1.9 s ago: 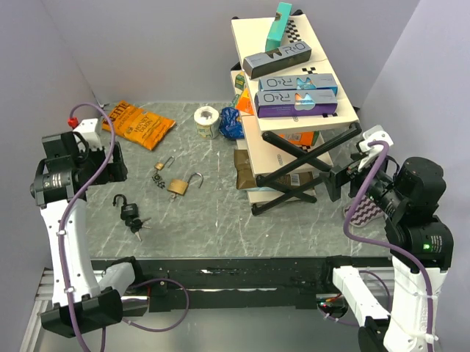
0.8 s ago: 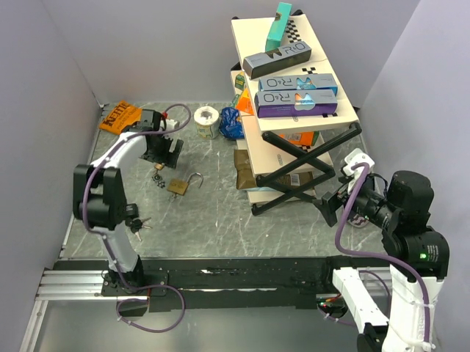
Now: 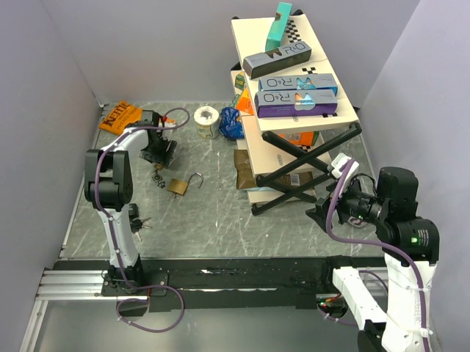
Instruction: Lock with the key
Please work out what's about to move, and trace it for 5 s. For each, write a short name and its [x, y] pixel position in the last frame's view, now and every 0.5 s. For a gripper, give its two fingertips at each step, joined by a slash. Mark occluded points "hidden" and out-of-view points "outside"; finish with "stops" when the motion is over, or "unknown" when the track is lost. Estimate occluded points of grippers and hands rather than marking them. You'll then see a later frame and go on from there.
small brass padlock: [164, 164] [164, 164] [154, 160] [145, 156] [143, 157] [147, 160] [149, 163] [147, 161] [145, 159] [144, 156] [144, 155]
small key with dark charm: [158, 179] [158, 179] [151, 177] [145, 175] [144, 178] [152, 178] [159, 181] hidden hidden hidden hidden
robot's left gripper: [153, 162]/[167, 167] [158, 166]/[164, 168] [157, 171]/[164, 171] [147, 157]/[154, 156] [142, 169]/[148, 166] [150, 172]/[154, 167] [148, 166]/[150, 160] [145, 163]/[145, 157] [145, 164]/[146, 157] [144, 163]/[144, 156] [144, 167]/[145, 150]
robot's right gripper: [306, 209]/[325, 187] [303, 213]/[320, 190] [290, 217]/[301, 193] [260, 233]/[262, 206] [204, 213]/[209, 185] [162, 183]/[179, 162] [151, 168]/[172, 150] [144, 169]/[162, 153] [145, 166]/[158, 155] [142, 162]/[152, 153] [146, 159]/[146, 159]

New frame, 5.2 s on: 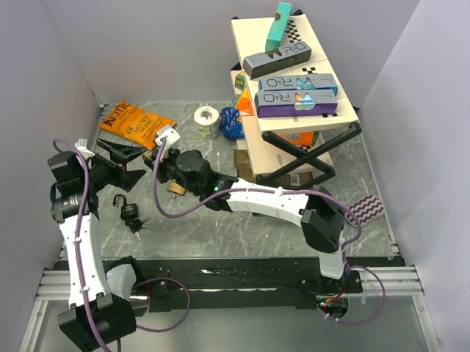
small brass padlock: [144, 155] [158, 161] [177, 190] [190, 201] [189, 201] [191, 203] [193, 204] [194, 203] [196, 205] [201, 207] [201, 208]
small key with dark charm: hidden hidden [198, 198] hidden hidden hidden hidden [213, 210] [215, 213] stops
robot's left gripper: [144, 170]/[145, 148] [121, 144]/[141, 144] [149, 178]/[161, 201] [170, 190]/[173, 210] [182, 198]/[183, 210] [185, 205]/[186, 206] [189, 206]/[189, 207] [192, 205]/[192, 205] [192, 207]/[192, 208] stops
robot's right gripper: [147, 159]/[148, 159] [164, 167]/[165, 165] [188, 194]/[189, 191] [199, 203]/[199, 200] [198, 203]/[198, 201] [199, 205]/[199, 202] [200, 206]/[200, 203] [199, 206]/[199, 203] [201, 208]/[201, 205] [209, 227]/[206, 205] [211, 225]/[210, 207]

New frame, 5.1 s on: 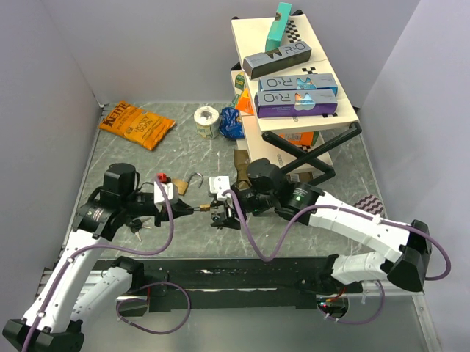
small brass padlock: [201, 208] [200, 208] [200, 209] [199, 211] [188, 201] [143, 144] [125, 144] [123, 144] [128, 148] [137, 154] [155, 173]
small key with dark charm: [216, 214] [216, 213] [217, 214] [220, 215] [231, 216] hidden hidden hidden hidden hidden hidden
robot's left gripper: [193, 210]/[193, 211] [193, 210]/[193, 211] [192, 210]/[192, 211] [191, 213]/[192, 213] [188, 208]/[188, 209] [136, 152]/[137, 152] [126, 152]/[126, 151] [125, 152]/[126, 151] [127, 155]/[127, 155] [136, 156]/[136, 155] [149, 177]/[149, 178]
robot's right gripper: [211, 225]/[210, 207] [208, 222]/[208, 208] [214, 217]/[214, 209] [216, 212]/[216, 212] [227, 216]/[227, 216] [185, 187]/[185, 187] [186, 168]/[186, 168] [196, 152]/[196, 152] [190, 157]/[196, 151] [179, 171]/[191, 153] [173, 180]/[179, 154]

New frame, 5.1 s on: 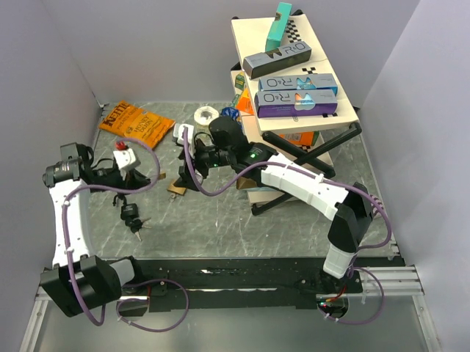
small brass padlock: [159, 177] [167, 188] [167, 183] [164, 166] [159, 150] [156, 153] [155, 155] [161, 159] [167, 163] [172, 165] hidden
robot's left gripper: [150, 181]/[151, 181] [160, 189]/[160, 190] [154, 173]/[163, 195] [130, 150]/[146, 148] [147, 159]/[156, 150] [153, 153]/[156, 149] [152, 152]/[155, 149] [153, 153]/[157, 150] [165, 161]/[170, 159] [171, 166]/[176, 164] [162, 160]/[182, 157]
robot's right gripper: [174, 185]/[178, 159] [171, 197]/[170, 180] [171, 188]/[171, 187] [170, 167]/[171, 165] [162, 156]/[164, 154] [157, 160]/[159, 158] [154, 166]/[163, 154] [176, 196]/[188, 172] [185, 201]/[194, 175] stops

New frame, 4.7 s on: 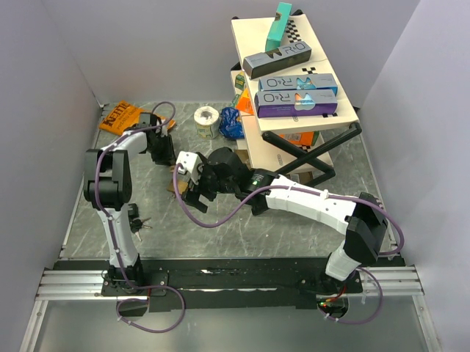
large brass padlock: [183, 185] [183, 185] [183, 185] [183, 185] [183, 185] [183, 185] [178, 179] [162, 157] [161, 152] [161, 149] [170, 163]
robot's left gripper: [171, 164]/[176, 163] [159, 158]/[180, 155] [155, 167]/[177, 169] [166, 180]/[187, 182] [168, 185]/[189, 189] [169, 183]/[188, 187] [171, 186]/[186, 186] [154, 162]/[166, 154] [161, 160]/[168, 149] [162, 156]/[167, 145] [151, 155]/[160, 139]
robot's right gripper: [186, 203]/[194, 177] [185, 201]/[194, 175] [184, 190]/[195, 163] [187, 198]/[197, 171] [186, 199]/[196, 173] [186, 199]/[197, 173] [184, 198]/[197, 174] [168, 180]/[186, 160] [158, 167]/[178, 154] [163, 155]/[166, 154] [174, 172]/[178, 169]

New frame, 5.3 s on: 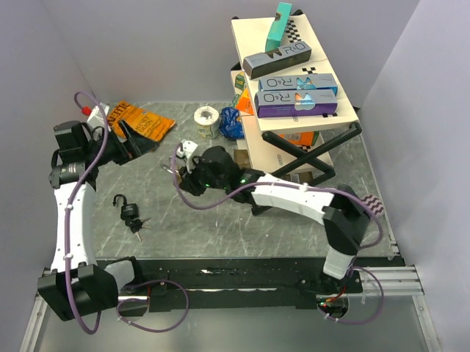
large brass padlock: [175, 174] [184, 190] [189, 198] [189, 198] [190, 198] [190, 195] [191, 190] [192, 188] [193, 190] [196, 191] [199, 191]
robot's left gripper: [144, 150]/[158, 143] [155, 168]/[165, 190] [164, 184]/[169, 205] [174, 197]/[175, 204] [176, 201]/[176, 201] [175, 197]/[175, 198] [175, 191]/[175, 191] [176, 190]/[176, 190] [178, 192]/[178, 193] [185, 195]/[185, 196] [193, 193]/[193, 194]
robot's right gripper: [179, 184]/[182, 180] [188, 196]/[189, 191] [194, 205]/[194, 200] [194, 208]/[193, 202] [195, 213]/[194, 194] [201, 210]/[200, 183] [196, 206]/[195, 189] [193, 202]/[192, 195] [192, 202]/[191, 196] [194, 203]/[194, 198] [195, 205]/[195, 200]

